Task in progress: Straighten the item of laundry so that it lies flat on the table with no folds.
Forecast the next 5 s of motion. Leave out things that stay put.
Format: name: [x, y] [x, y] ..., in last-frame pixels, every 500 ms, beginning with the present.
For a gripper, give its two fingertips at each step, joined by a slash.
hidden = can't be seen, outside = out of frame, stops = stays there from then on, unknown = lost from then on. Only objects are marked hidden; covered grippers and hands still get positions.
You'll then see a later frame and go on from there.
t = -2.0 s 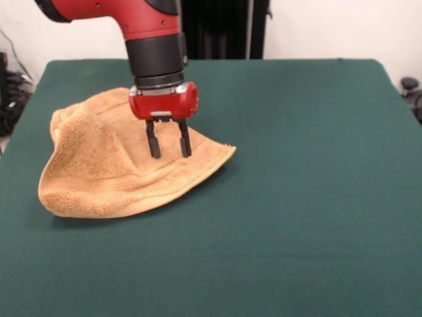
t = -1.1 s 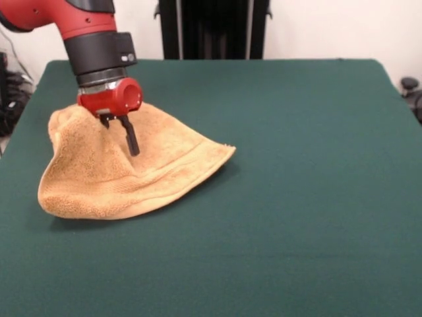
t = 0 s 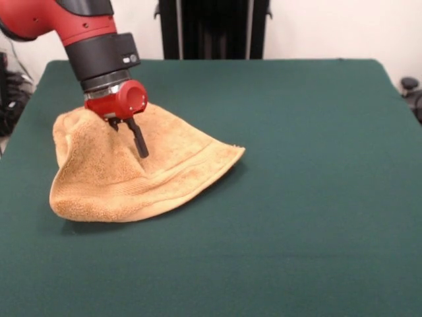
orange towel: [133, 157] [144, 159] [153, 161] [154, 162] [158, 163] [162, 165] [170, 168] [175, 171] [178, 172] [181, 173] [185, 174]
gripper: [142, 156]/[127, 157] [153, 159]/[138, 160] [163, 161]/[148, 162] [164, 161]/[149, 162] [167, 162]/[153, 163] [171, 164]/[158, 165] [182, 166]/[169, 167] [188, 167]/[175, 168] [192, 167]/[179, 169] [196, 168]/[183, 169] [200, 168]/[187, 170]

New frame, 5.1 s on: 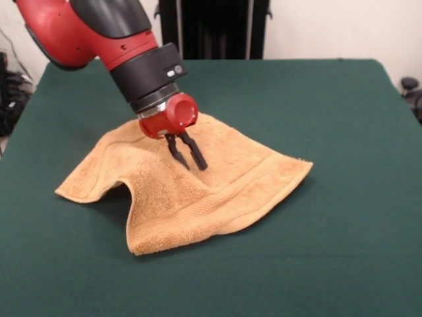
orange towel: [185, 174] [196, 175] [203, 175] [205, 174] [206, 174] [205, 175] [200, 176] [194, 178] stops
gripper: [201, 169]/[188, 170] [214, 169]/[201, 171] [225, 164]/[212, 166] [234, 158]/[221, 161] [239, 158]/[225, 160] [245, 160]/[222, 164] [198, 172]/[174, 174] [148, 177]/[123, 175] [122, 176]/[96, 174] [95, 185]/[75, 181] [94, 186]/[75, 182]

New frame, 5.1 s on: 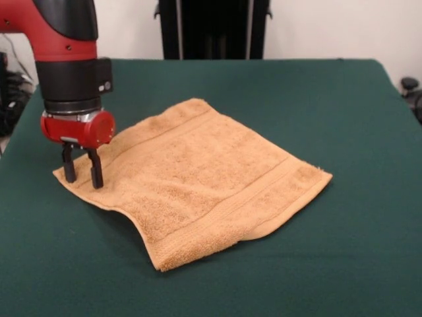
gripper: [94, 186]/[75, 182] [103, 179]/[82, 174] [108, 160]/[88, 154] [99, 155]/[78, 148] [91, 156]/[64, 150] [90, 150]/[61, 143] [25, 163]/outside [42, 176]/[17, 170] [71, 191]/[46, 187] [83, 190]/[62, 187] [85, 190]/[67, 188]

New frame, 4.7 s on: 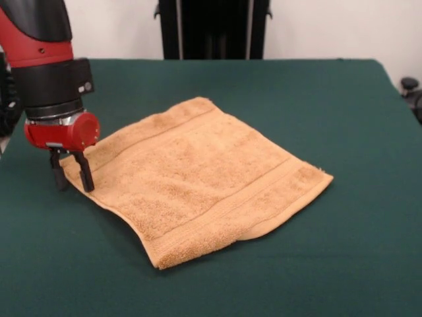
orange towel: [194, 177] [194, 177] [200, 177] [209, 176] [215, 175] [217, 175] [216, 175] [215, 175] stops
gripper: [86, 190]/[67, 187] [84, 190]/[67, 188] [108, 190]/[91, 190] [155, 191]/[137, 195] [187, 186]/[167, 193] [189, 189]/[166, 197] [193, 191]/[167, 198] [179, 190]/[153, 196] [169, 189]/[143, 195] [168, 189]/[141, 196] [194, 188]/[165, 197]

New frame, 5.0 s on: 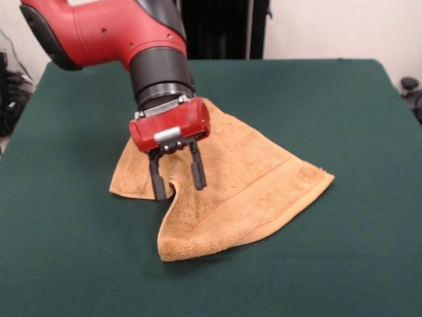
orange towel: [212, 176] [212, 176] [212, 177] [211, 177] [210, 178] [210, 178] [198, 184] [191, 187] stops
gripper: [196, 188]/[168, 197] [209, 191]/[181, 201] [192, 196]/[166, 205] [182, 202]/[160, 209] [183, 204]/[163, 211] [186, 210]/[162, 216] [149, 211]/[120, 212] [80, 214]/[49, 211] [45, 216]/[26, 211] [41, 218]/[23, 214] [36, 219]/[22, 216]

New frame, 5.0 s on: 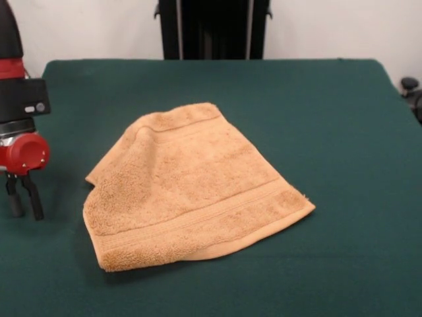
orange towel: [189, 188] [189, 188] [192, 188] [205, 184] [216, 183] [217, 188] [216, 190] [214, 197] [212, 194] [207, 185] [200, 182]
gripper: [36, 219]/[22, 216] [27, 224]/[19, 224] [79, 239]/[74, 243] [193, 218]/[185, 227] [216, 208]/[208, 220] [215, 221]/[204, 239] [233, 219]/[213, 241] [206, 227]/[182, 248] [231, 224]/[208, 240] [207, 198]/[186, 213] [134, 196]/[109, 206]

